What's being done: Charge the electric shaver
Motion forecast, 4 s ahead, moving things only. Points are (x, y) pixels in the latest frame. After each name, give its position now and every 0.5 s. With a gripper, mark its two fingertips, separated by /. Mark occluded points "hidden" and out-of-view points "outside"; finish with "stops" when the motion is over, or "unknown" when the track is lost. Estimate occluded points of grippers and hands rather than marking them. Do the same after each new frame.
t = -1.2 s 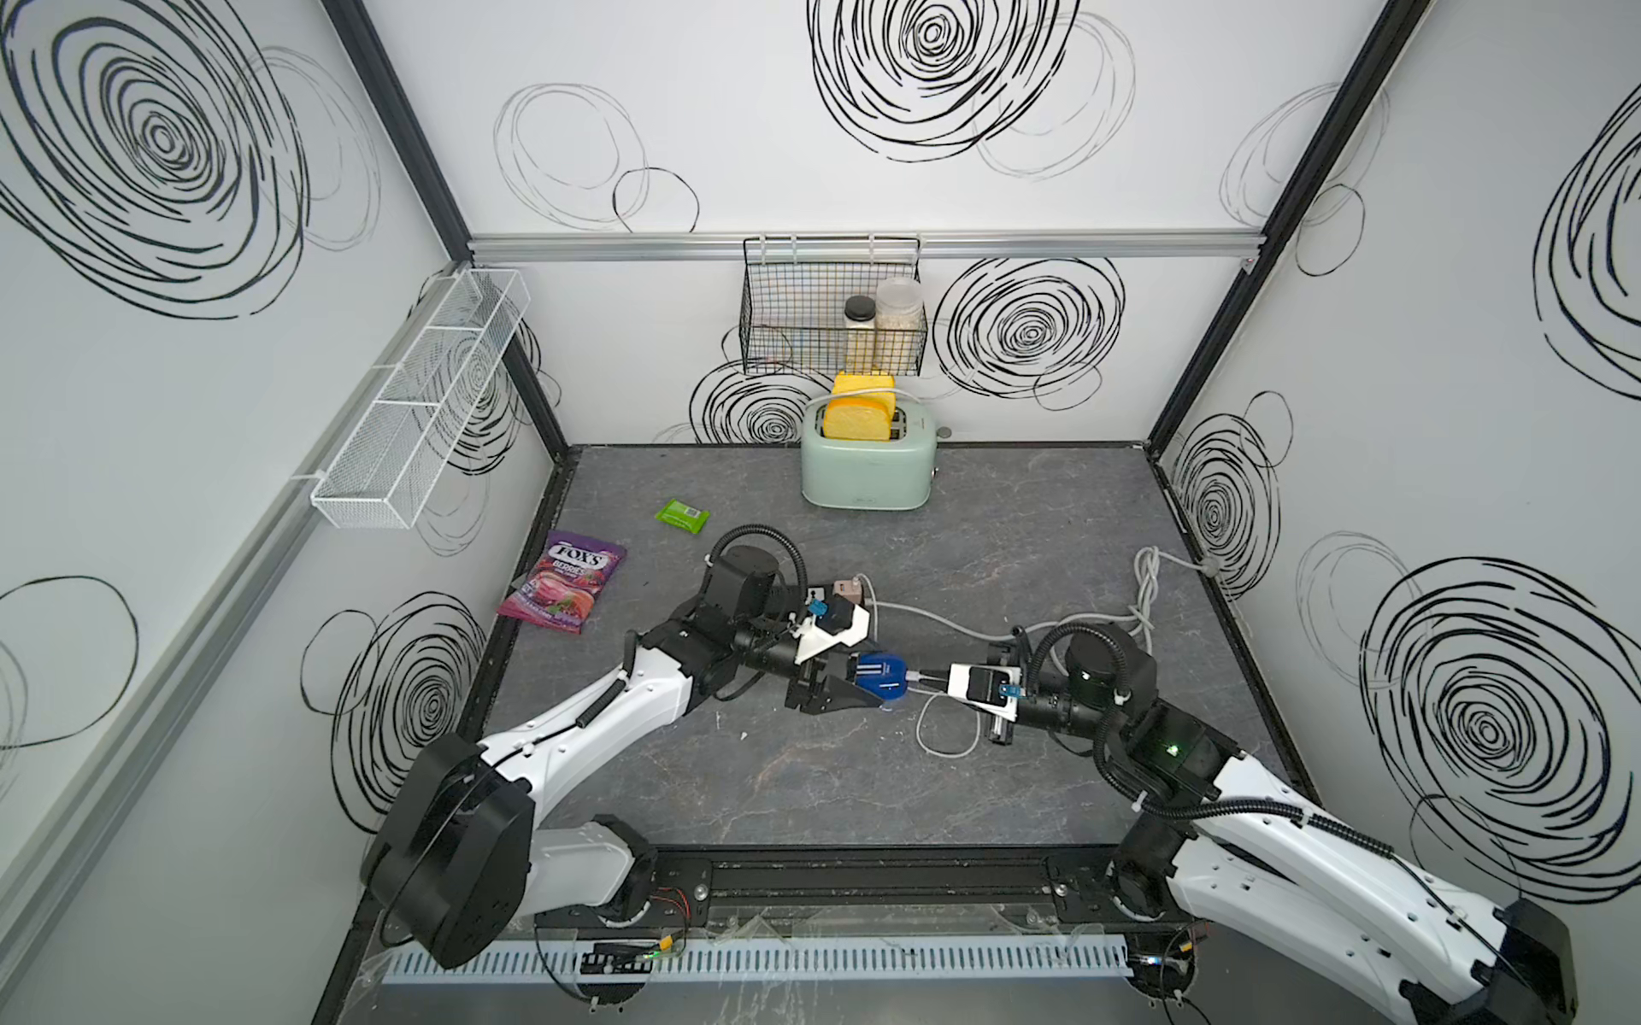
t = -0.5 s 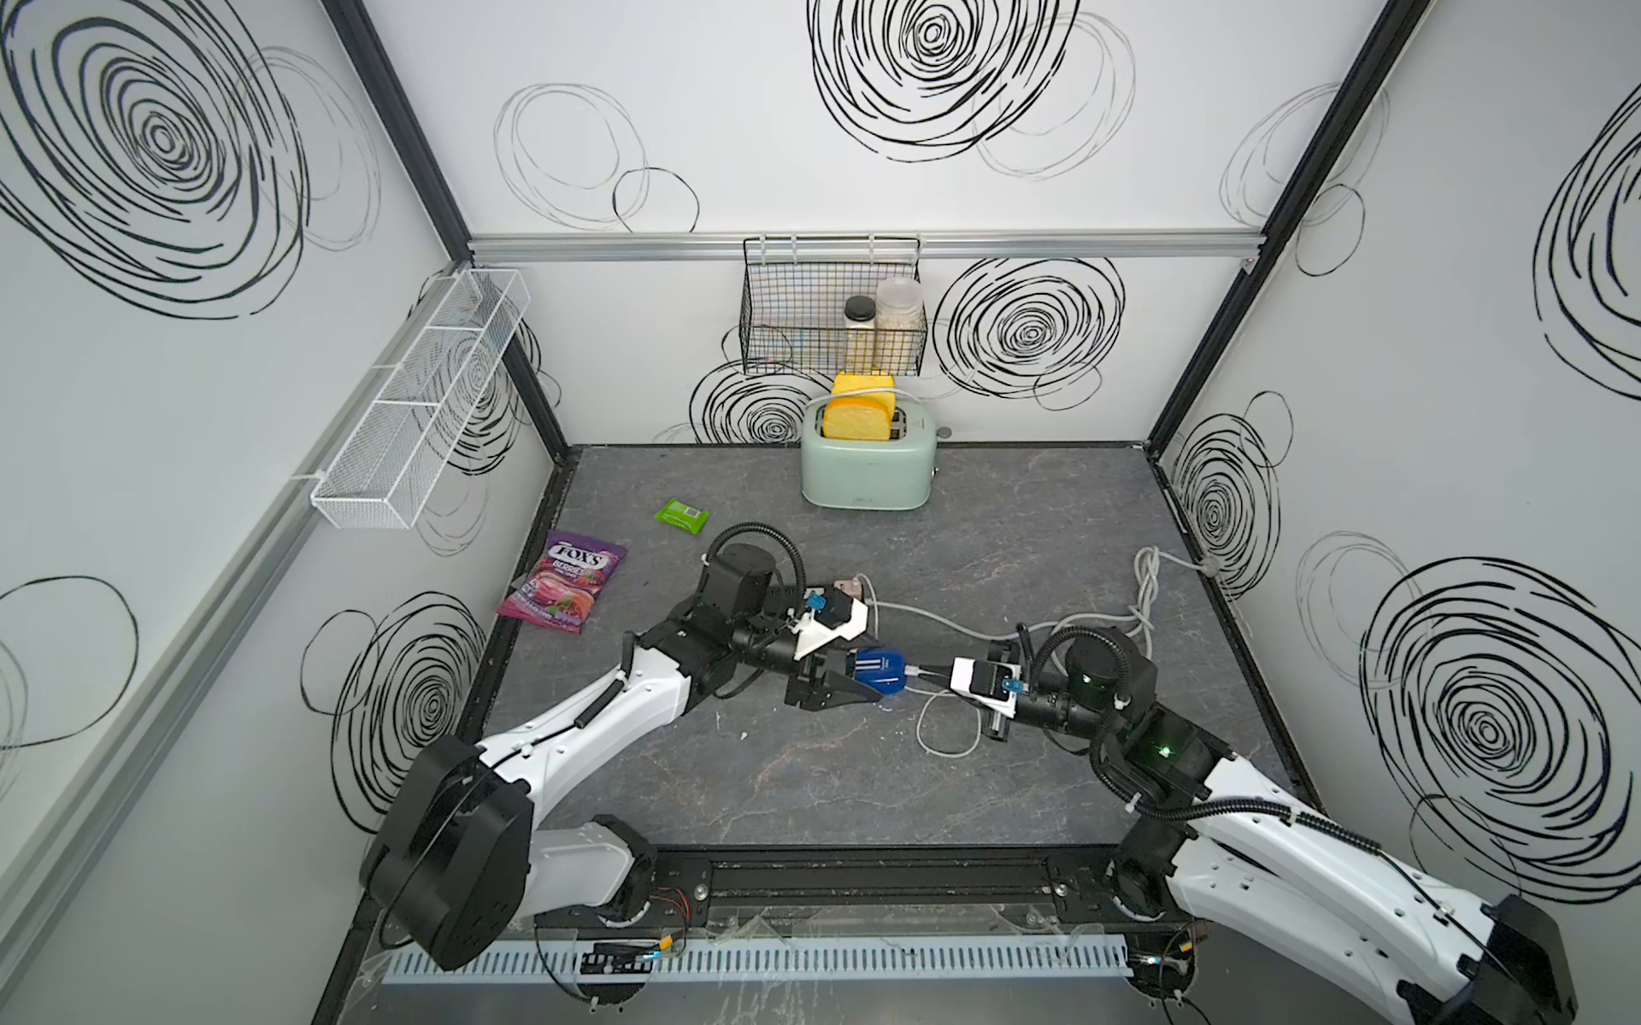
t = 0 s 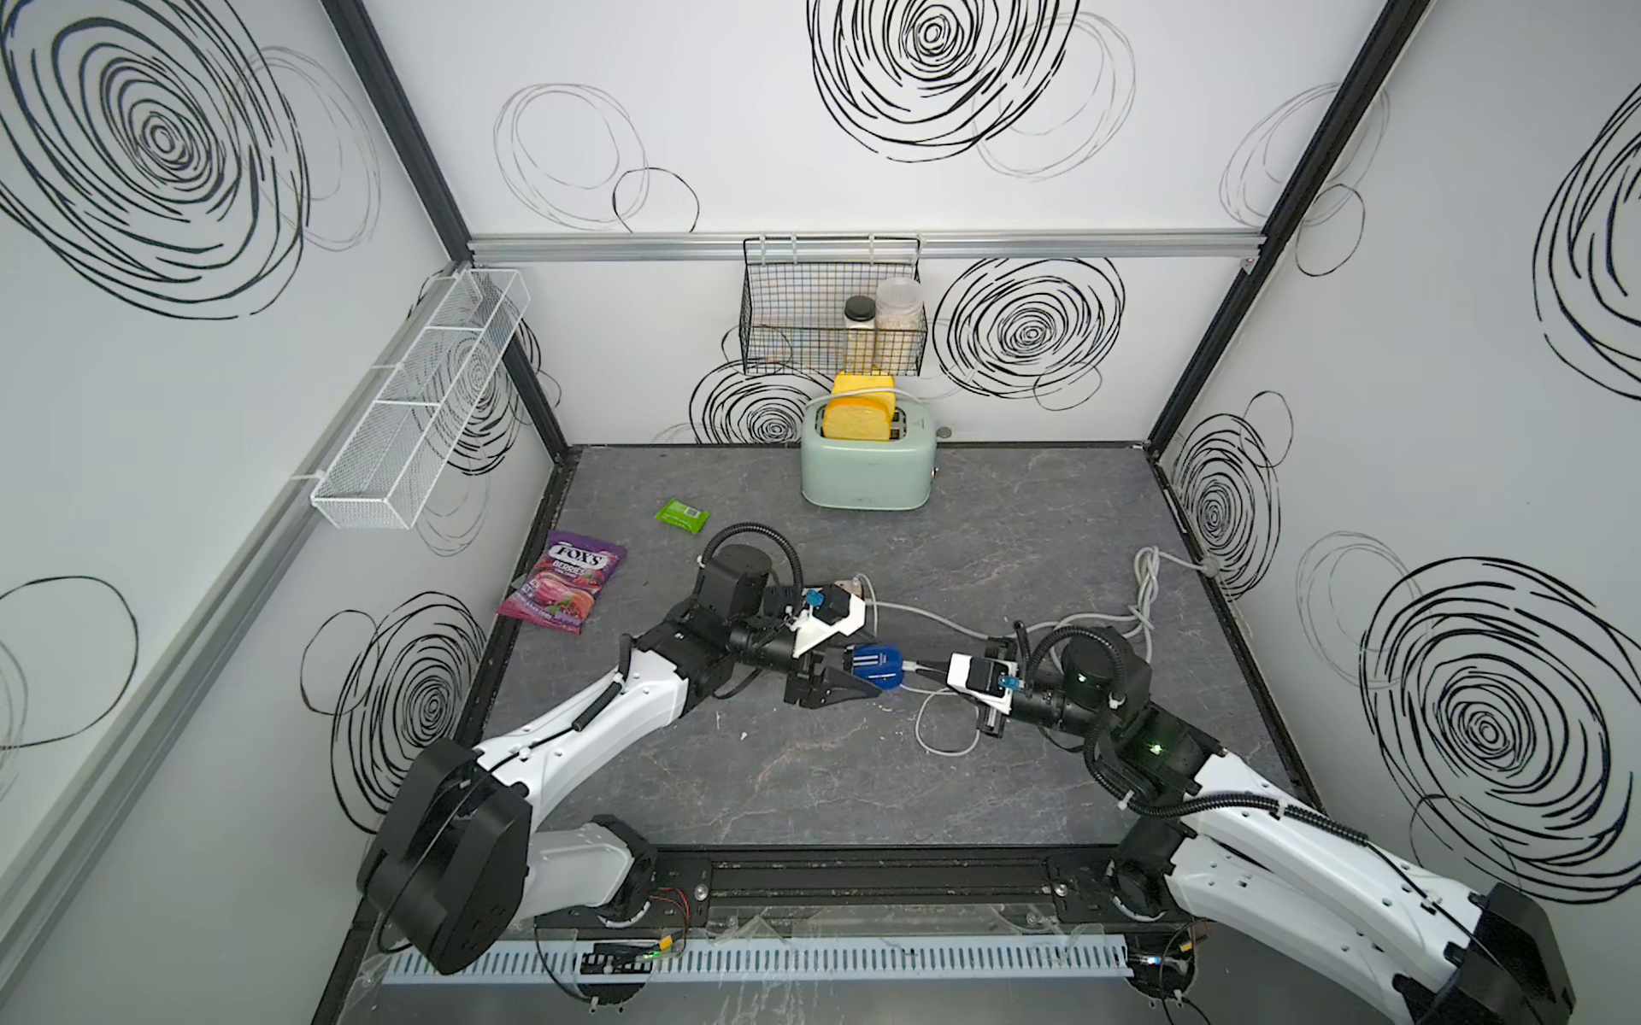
blue electric shaver: (874, 664) (872, 659) (861, 671) (857, 709) (851, 723) stops
robot's left gripper: (885, 650)/(883, 693) (879, 636)/(875, 684) (863, 655)/(866, 697) (851, 695)/(864, 732) (839, 714)/(859, 748) (830, 687)/(867, 738) (661, 526)/(728, 534) (637, 585)/(698, 584) (650, 577)/(711, 582)
robot's right gripper: (913, 674)/(914, 671) (927, 691)/(933, 667) (933, 705)/(961, 625) (949, 664)/(990, 591) (962, 636)/(1013, 576) (979, 614)/(1037, 565) (1049, 551)/(1122, 540) (1070, 604)/(1135, 611) (1055, 582)/(1118, 583)

